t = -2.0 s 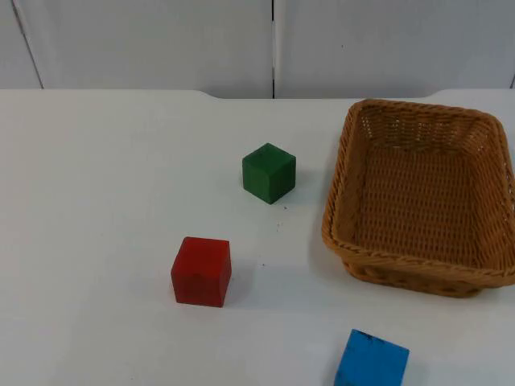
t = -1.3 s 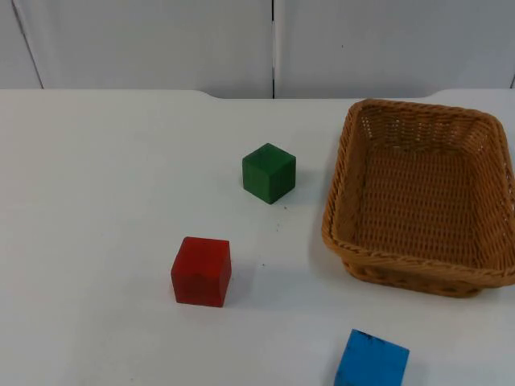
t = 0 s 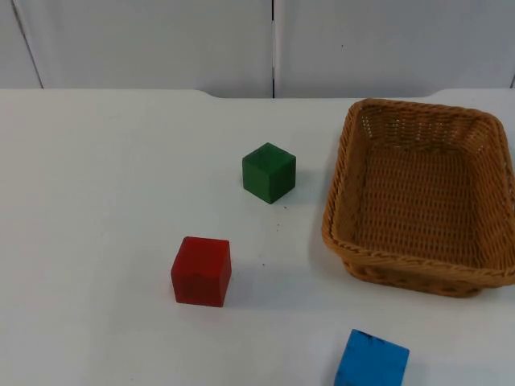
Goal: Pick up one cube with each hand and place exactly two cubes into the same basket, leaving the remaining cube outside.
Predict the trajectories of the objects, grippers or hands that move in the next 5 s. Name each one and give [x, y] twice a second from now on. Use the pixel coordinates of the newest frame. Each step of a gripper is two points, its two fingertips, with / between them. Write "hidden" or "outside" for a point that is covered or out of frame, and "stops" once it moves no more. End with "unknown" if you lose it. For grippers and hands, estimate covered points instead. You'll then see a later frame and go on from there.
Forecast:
robot's left gripper: outside outside outside outside [47, 85]/[130, 93] [134, 151]/[212, 169] [149, 196]/[225, 218] [155, 239]/[227, 260] [159, 265]/[229, 286] [167, 276]/[235, 296] [172, 278]/[239, 295]
robot's right gripper: outside outside outside outside [309, 26]/outside [271, 90]/[308, 60] [256, 120]/[292, 88] [248, 150]/[283, 119] [248, 176]/[282, 145] [245, 177]/[280, 146] [246, 191]/[281, 160]

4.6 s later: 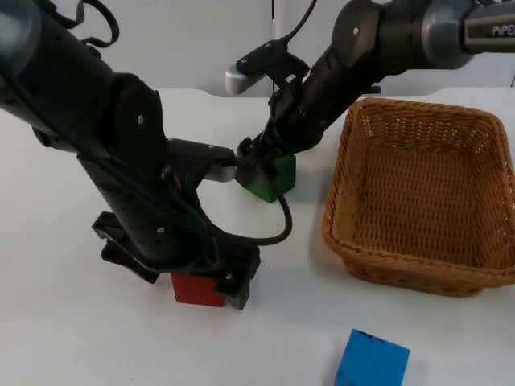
red cube: [201, 271] [200, 271] [200, 272] [193, 237] [186, 194] [180, 160] [183, 158] [254, 149] [319, 145] [361, 156] [388, 182]
green cube: [269, 173] [270, 171] [272, 169] [274, 116] [278, 52] [283, 0] [296, 0] [376, 5] [445, 18] [472, 63] [461, 52]
robot's left gripper: [168, 281]/[235, 300] [174, 275]/[241, 291] [184, 277]/[231, 287] [183, 278]/[220, 288] [177, 185]/[217, 194] [169, 163]/[211, 172] [175, 162]/[217, 169] [239, 128]/[282, 136] [309, 145]/[352, 156] [352, 152]/[393, 166] [385, 177]/[423, 196]
robot's right gripper: [245, 175]/[280, 144] [246, 193]/[281, 162] [252, 187]/[275, 166] [249, 97]/[270, 81] outside outside outside [373, 13]/[398, 3] [422, 37]/[447, 26] [446, 79]/[473, 67] [432, 69]/[460, 57]

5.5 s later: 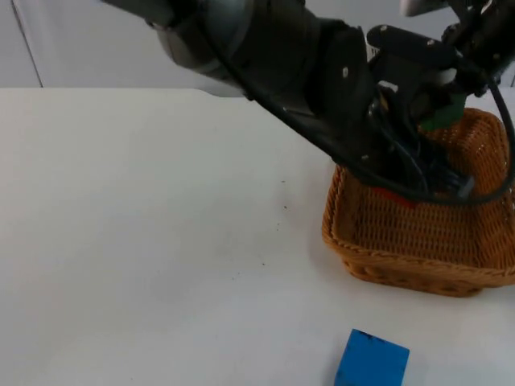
red cube: [398, 177] hidden hidden hidden [401, 220] stops
green cube: [435, 103] [427, 137] [428, 143] [428, 159] stops
robot's left gripper: [393, 176]/[430, 194] [389, 192]/[424, 211] [386, 201]/[420, 221] [376, 205]/[425, 232] [393, 117]/[451, 142] [374, 6]/[441, 34] outside outside/[373, 1] [212, 21]/[285, 59] [121, 24]/[193, 71] outside/[17, 102]
robot's right gripper: [410, 117]/[436, 107] [403, 151]/[428, 141] [402, 152]/[427, 143] [400, 148]/[432, 136] [433, 11]/outside outside outside outside outside outside outside

